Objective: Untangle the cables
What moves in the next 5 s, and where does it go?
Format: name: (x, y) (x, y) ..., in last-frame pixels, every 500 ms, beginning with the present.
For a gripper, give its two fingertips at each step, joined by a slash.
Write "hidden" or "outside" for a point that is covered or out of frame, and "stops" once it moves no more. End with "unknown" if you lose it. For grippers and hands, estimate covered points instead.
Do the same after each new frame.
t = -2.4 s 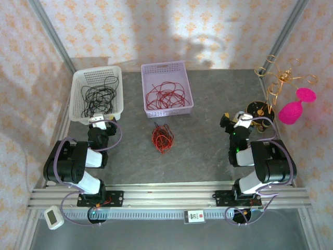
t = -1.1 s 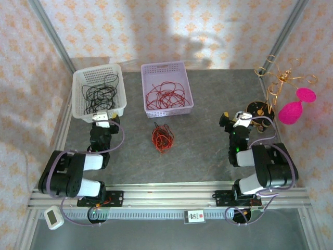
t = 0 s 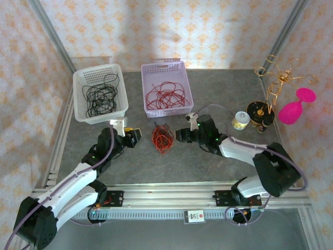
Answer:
tangle of red and black cables: (162, 138) (162, 138) (161, 137) (160, 137) (159, 137) (158, 137) (155, 136) stops
red cable: (162, 137) (162, 137) (162, 135) (162, 133) (161, 132) (160, 132) (159, 128) (160, 123) (159, 117) (158, 113) (157, 112)
black cable: (163, 135) (163, 135) (162, 135) (161, 135) (160, 135) (159, 135) (157, 134) stops
robot's left gripper: (131, 129)/(139, 129) (136, 132)/(143, 133) (139, 129)/(146, 131) (151, 115)/(159, 121) (161, 113)/(166, 121) (164, 115)/(164, 115) (159, 110)/(159, 110) (162, 105)/(162, 105) (154, 94)/(154, 94) (148, 87)/(148, 87) (150, 89)/(150, 89)
robot's right gripper: (176, 133)/(184, 131) (169, 133)/(174, 131) (171, 129)/(171, 129) (167, 118)/(167, 118) (167, 122)/(167, 122) (166, 121)/(167, 121) (169, 117)/(173, 115) (163, 117)/(167, 116) (171, 124)/(174, 124) (165, 135)/(175, 129) (150, 124)/(154, 120)

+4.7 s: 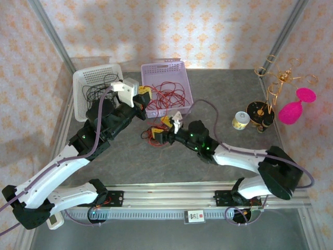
red cable: (158, 113) (157, 112) (151, 89) (151, 80) (156, 86) (162, 91) (165, 93) stops
black cable: (157, 133) (157, 133) (159, 134) (163, 134) (167, 134) (171, 134) (173, 134) (172, 132) (171, 130) stops
robot's left gripper: (149, 88)/(149, 88) (149, 88)/(149, 88) (133, 63)/(133, 63) (137, 42)/(137, 42) (156, 47)/(156, 47) (161, 73)/(164, 73) (157, 83)/(165, 85) (152, 101)/(161, 103) (167, 120)/(174, 128) (182, 118)/(187, 129) (186, 121)/(186, 122)
robot's right gripper: (153, 129)/(161, 120) (152, 124)/(155, 122) (159, 125)/(164, 124) (164, 115)/(173, 114) (181, 125)/(192, 124) (189, 126)/(199, 127) (194, 132)/(202, 134) (192, 133)/(194, 133) (190, 112)/(190, 112) (183, 111)/(183, 111) (179, 109)/(179, 109)

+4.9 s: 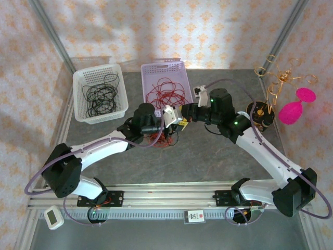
black cable: (170, 131) (168, 130) (165, 128) (162, 123) (158, 115) (154, 107) (144, 98) (145, 95) (125, 86) (107, 83) (106, 85)
robot's left gripper: (187, 122)/(187, 123) (178, 113)/(178, 113) (175, 111)/(176, 111) (174, 109)/(174, 109) (168, 95)/(168, 95) (160, 77)/(160, 77) (142, 54)/(142, 54) (147, 62)/(147, 62) (122, 48)/(122, 48) (99, 50)/(99, 50) (101, 64)/(101, 64)
robot's right gripper: (179, 109)/(179, 109) (194, 111)/(206, 111) (175, 139)/(183, 128) (163, 142)/(168, 132) (163, 144)/(167, 138) (166, 140)/(170, 136) (168, 140)/(172, 137) (167, 132)/(173, 125) (173, 136)/(180, 130) (175, 138)/(182, 133) (175, 140)/(183, 135)

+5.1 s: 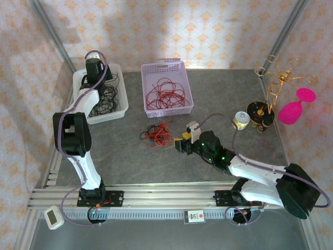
tangle of red and black cables: (157, 134) (157, 134) (157, 134) (157, 134) (157, 134) (160, 135) (164, 135) (166, 137) (166, 137) (165, 136) (163, 136)
red cable: (159, 134) (159, 134) (159, 134) (159, 135) (158, 135) (160, 134) (162, 133) (164, 131) (165, 129) (164, 120) (159, 112)
robot's left gripper: (102, 68)/(102, 68) (100, 84)/(109, 81) (100, 96)/(109, 93) (125, 126)/(132, 125) (128, 128)/(134, 127) (130, 128)/(136, 128) (142, 122)/(148, 126) (153, 121)/(159, 130) (162, 120)/(162, 120) (158, 109)/(158, 109) (153, 97)/(153, 97)
robot's right gripper: (175, 140)/(183, 135) (171, 137)/(180, 133) (169, 132)/(175, 129) (163, 135)/(168, 132) (156, 142)/(161, 139) (160, 139)/(160, 139) (160, 125)/(160, 125) (163, 123)/(163, 123) (164, 119)/(164, 118) (177, 111)/(184, 107) (172, 124)/(181, 117)

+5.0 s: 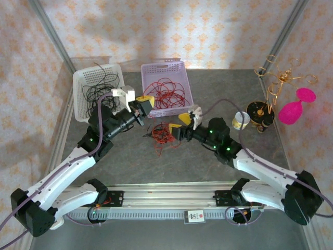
red cable: (159, 111) (157, 103) (150, 88) (143, 72) (135, 62) (133, 61) (134, 63) (123, 65) (113, 70) (119, 64) (133, 59)
robot's left gripper: (153, 97)/(153, 97) (153, 86)/(153, 86) (144, 62)/(144, 62) (133, 28)/(134, 28) outside (117, 5)/(117, 5) (121, 8)/(121, 8) outside outside outside outside
robot's right gripper: (170, 125)/(179, 117) (153, 126)/(158, 122) (160, 135)/(163, 134) (162, 136)/(165, 134) (163, 136)/(166, 135) (160, 125)/(168, 118) (138, 126)/(142, 120) (145, 133)/(148, 131) (151, 136)/(157, 131) (135, 114)/(141, 103) (133, 81)/(133, 81)

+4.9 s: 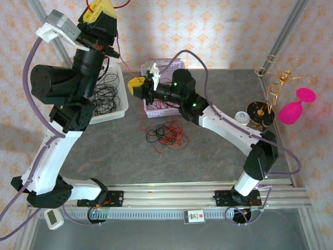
red cable: (129, 61) (149, 49) (161, 52) (164, 69) (163, 77) (162, 82) (161, 86) (161, 90) stops
robot's left gripper: outside (103, 36)/(118, 39) (117, 94)/(129, 96) (120, 117)/(130, 118) (123, 121)/(133, 121) (126, 123)/(136, 123) (131, 128)/(139, 127) (136, 133)/(142, 132) (144, 136)/(149, 133) (141, 132)/(147, 129) (142, 130)/(149, 128)
robot's right gripper: (128, 86)/(129, 84) (151, 46)/(151, 46) (162, 23)/(163, 23) (166, 44)/(166, 44) (162, 65)/(162, 65) (167, 81)/(167, 81) (159, 89)/(165, 88) (178, 92)/(188, 90) (195, 128)/(202, 128) (197, 125)/(205, 126) (197, 125)/(204, 126)

